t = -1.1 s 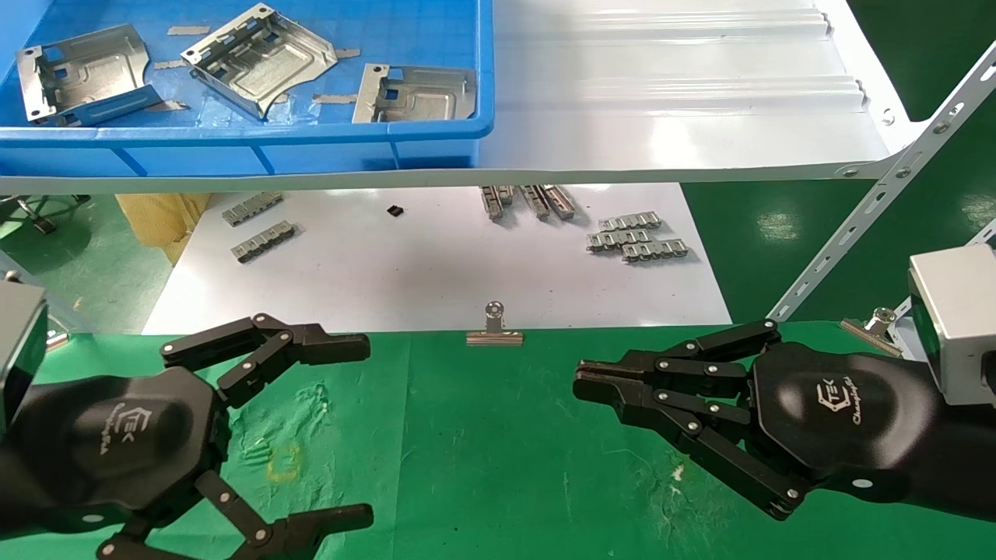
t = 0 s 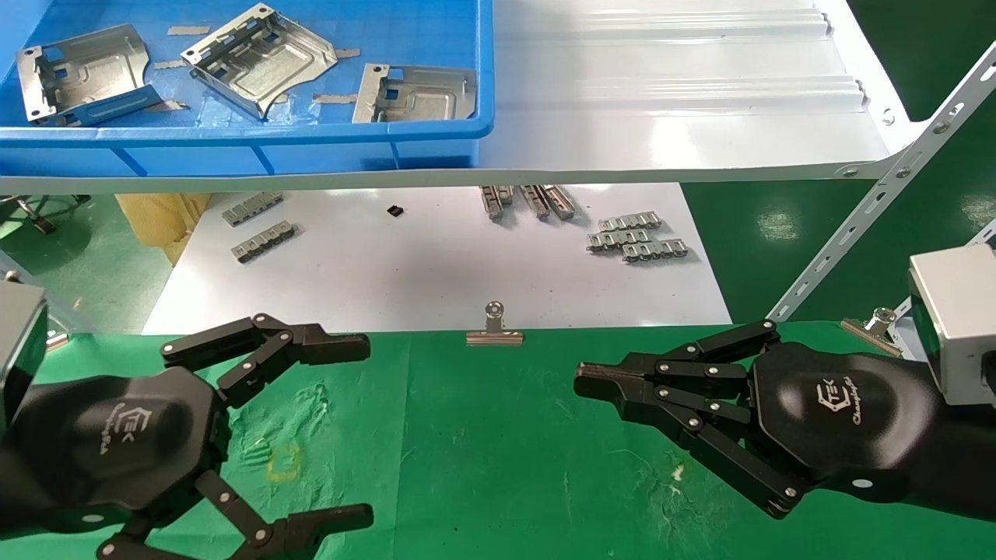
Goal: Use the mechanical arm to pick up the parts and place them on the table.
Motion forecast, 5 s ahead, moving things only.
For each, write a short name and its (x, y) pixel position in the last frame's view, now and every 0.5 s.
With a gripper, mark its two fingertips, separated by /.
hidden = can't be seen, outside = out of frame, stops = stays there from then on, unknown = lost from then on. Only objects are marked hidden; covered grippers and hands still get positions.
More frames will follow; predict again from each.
stamped metal bracket: (261, 61) (261, 61) (261, 61) (261, 61) (261, 61) (261, 61) (261, 61) (262, 60) (265, 56) (278, 40) (306, 17)
robot's left gripper: (366, 498)/(365, 361) (366, 498)/(365, 361) (366, 498)/(365, 361) (366, 498)/(365, 361) (379, 381)/(366, 261) (331, 25)/outside (273, 31)/outside (256, 38)/(207, 2) (245, 33)/(221, 15) outside outside
robot's right gripper: (627, 383)/(628, 377) (627, 383)/(628, 377) (627, 383)/(628, 377) (627, 383)/(628, 377) (627, 383)/(628, 377) (627, 391)/(629, 370) (633, 416)/(638, 350) (645, 438)/(651, 337) (650, 445)/(656, 333) stops

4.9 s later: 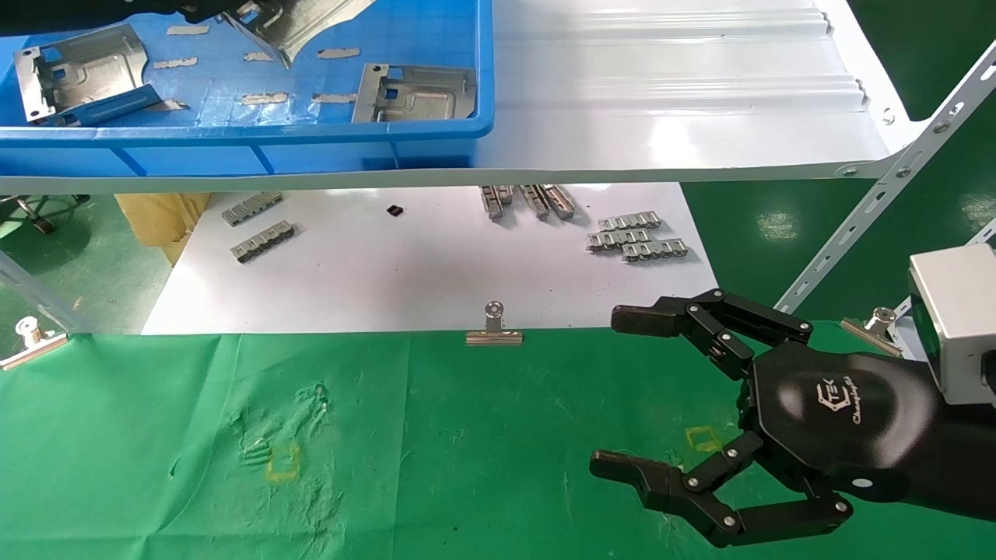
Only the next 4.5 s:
stamped metal bracket: (294, 6) (338, 100) (324, 257) (281, 376) (271, 434) (271, 459) stops
robot's left gripper: outside (344, 16)/(339, 3) (334, 200)/(332, 185) (308, 348)/(309, 336) (292, 417)/(295, 406) (297, 416)/(301, 399) (308, 426)/(308, 384) (312, 437)/(310, 367) (341, 436)/(336, 354) (361, 437)/(354, 344)

